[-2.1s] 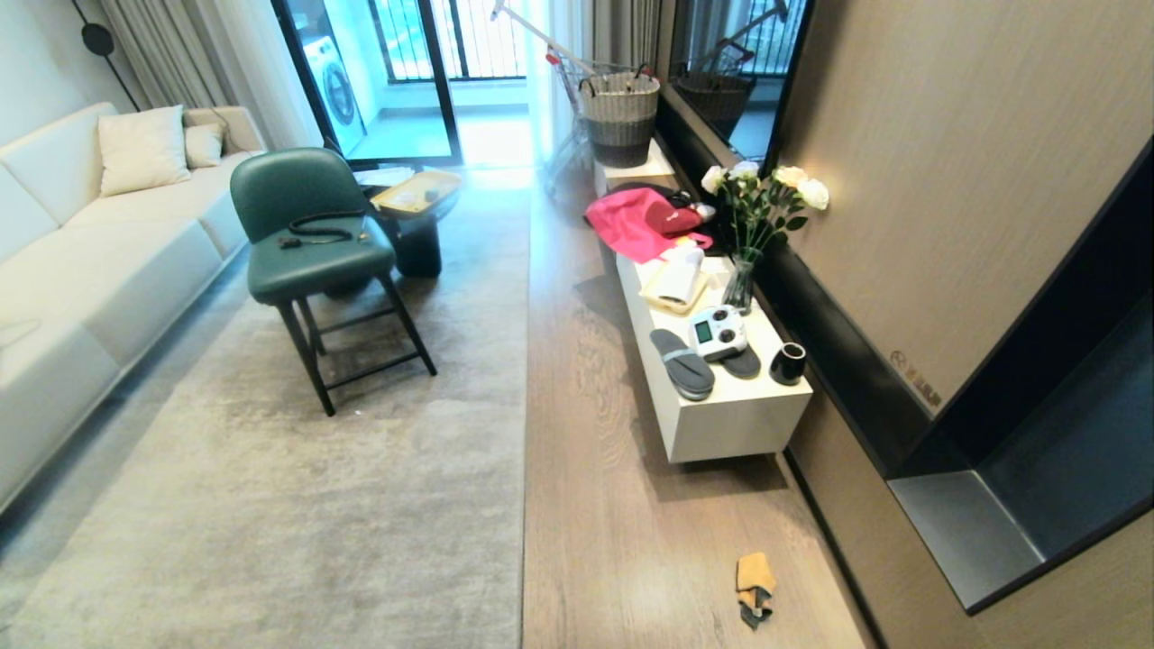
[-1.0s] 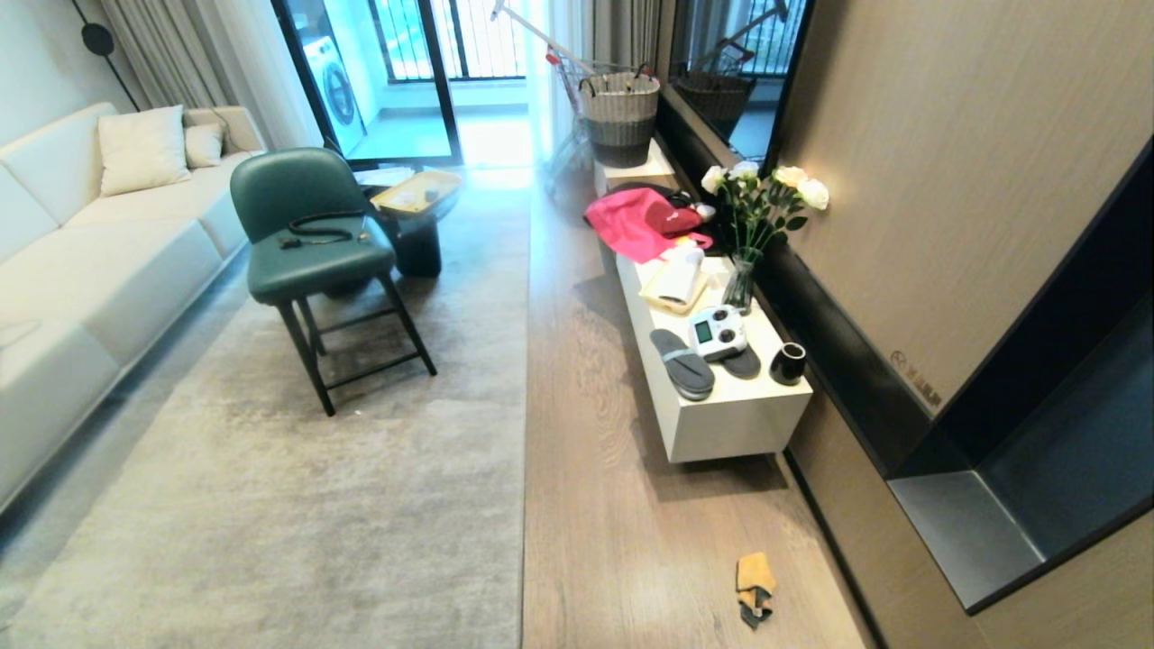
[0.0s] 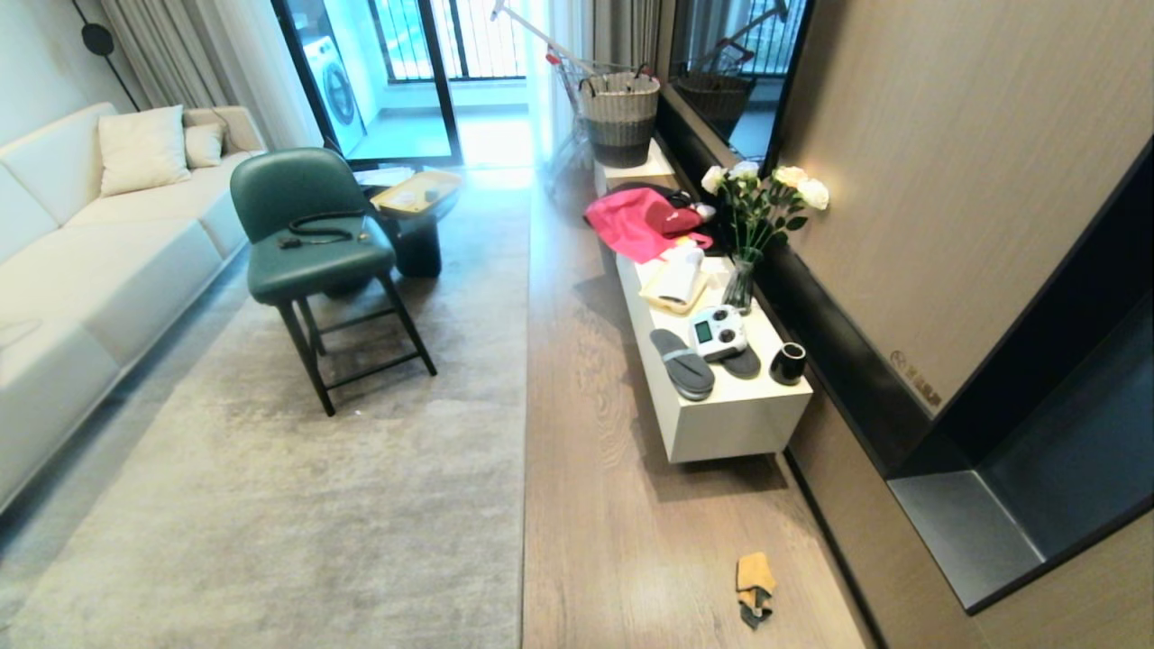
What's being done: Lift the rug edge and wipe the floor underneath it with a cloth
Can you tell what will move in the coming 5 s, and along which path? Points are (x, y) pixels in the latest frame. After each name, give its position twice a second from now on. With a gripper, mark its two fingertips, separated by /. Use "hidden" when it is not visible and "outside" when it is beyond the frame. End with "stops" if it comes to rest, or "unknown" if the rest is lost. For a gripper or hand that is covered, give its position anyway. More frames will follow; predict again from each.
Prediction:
orange and dark gray cloth: (754, 588) (754, 588) (755, 586) (759, 583) (763, 577) (768, 570) (776, 558) (784, 545) (792, 532) stops

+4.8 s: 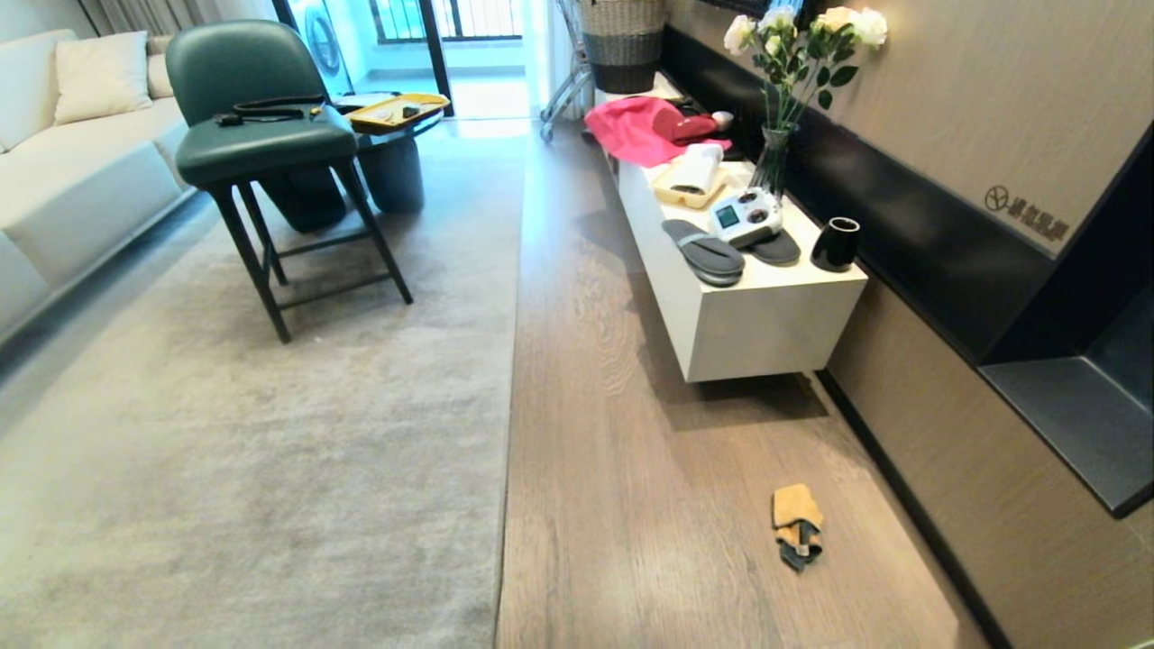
orange and dark gray cloth: (797, 526) (798, 523) (799, 523) (799, 523) (799, 523) (799, 523) (799, 523) (799, 518) (803, 498) (808, 473) (814, 447)

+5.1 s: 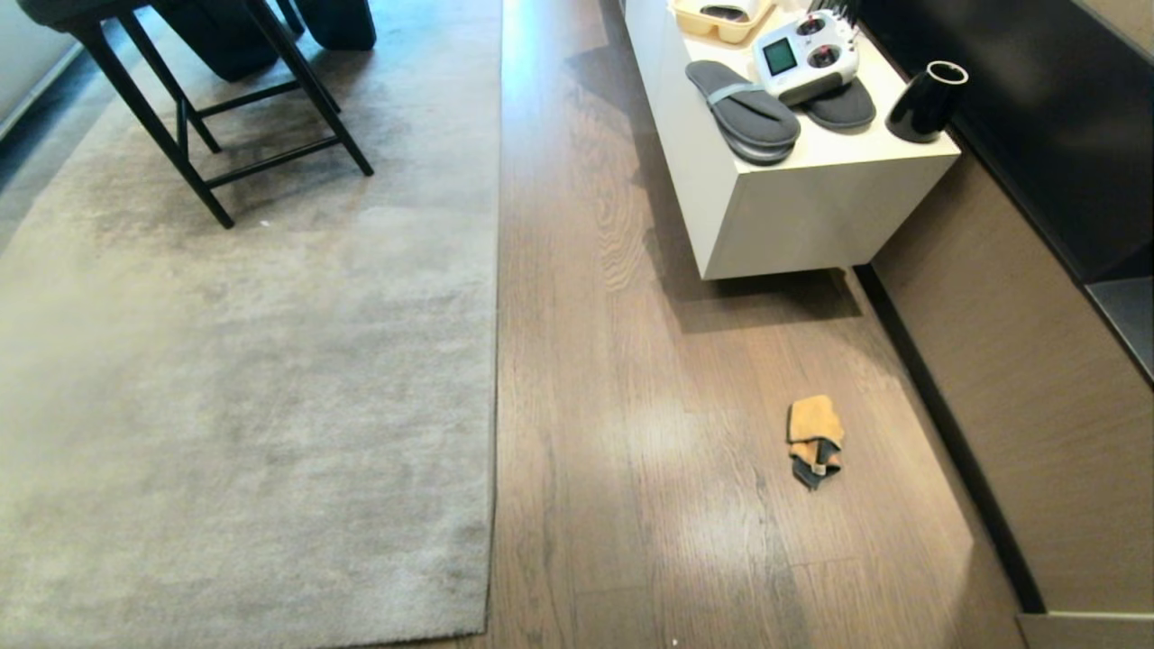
orange and dark gray cloth: (815, 440) (827, 415) (838, 390) (852, 364) (871, 339) (895, 315) (927, 288) (967, 261) (993, 247) stops

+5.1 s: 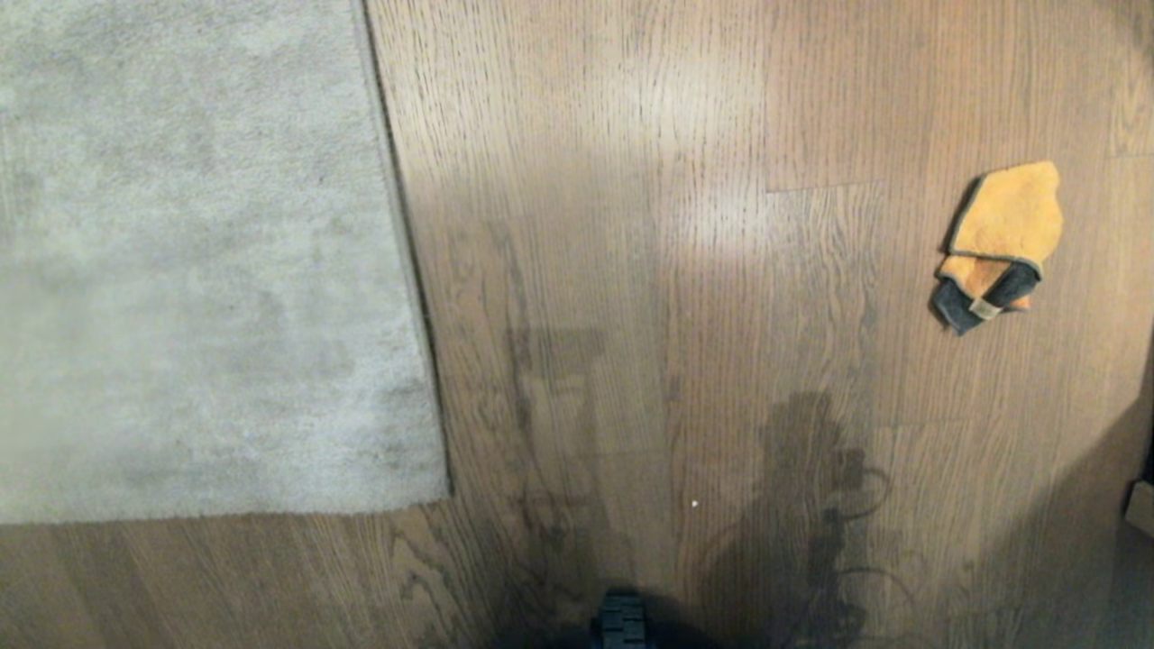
robot's right gripper: outside outside outside outside outside outside outside (1105, 449)/(1108, 448) (1001, 346)/(1063, 340) (1025, 263)/(1119, 259) (1035, 245)/(1136, 248)

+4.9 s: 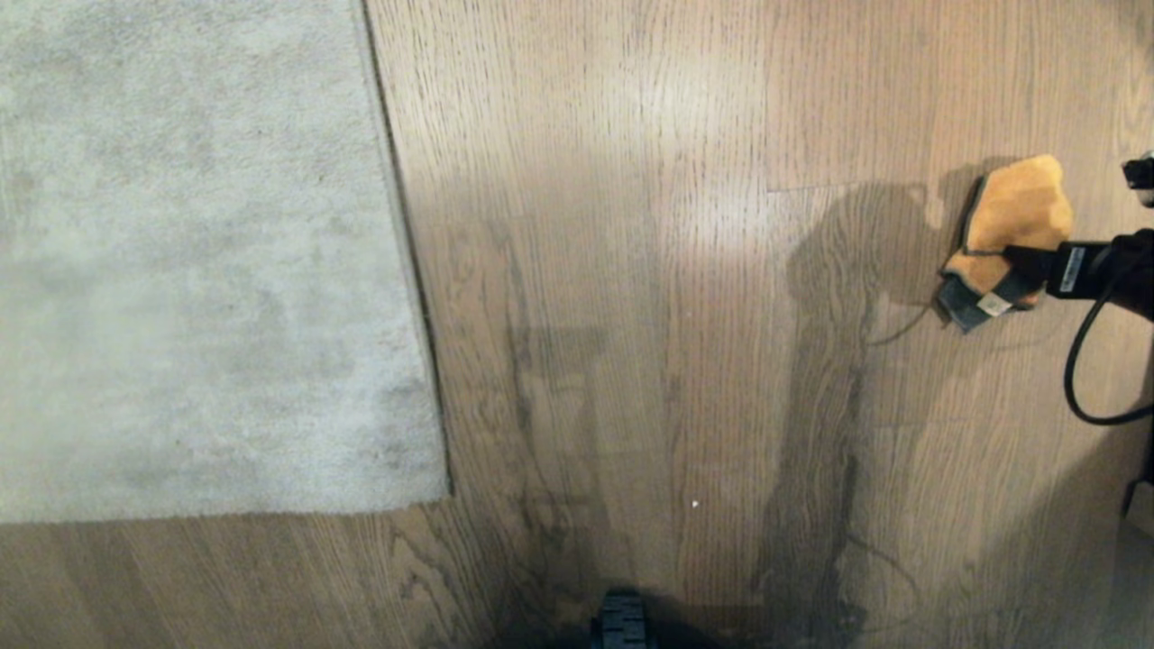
orange and dark gray cloth: (1006, 240) (1009, 237) (999, 254) (1009, 272) (1013, 292) (1017, 311) (1047, 344) (1081, 404) (1106, 475) (1113, 543) (1114, 592)
robot's right gripper: (1036, 248)/(1138, 249) (1024, 246)/(1120, 258) (1007, 271)/(1089, 282) (1037, 287)/(1049, 289) (1030, 297)/(1039, 298) (1057, 320)/(1067, 321) (1083, 341)/(1094, 342) (1125, 415)/(1137, 415) (1152, 503)/outside outside outside

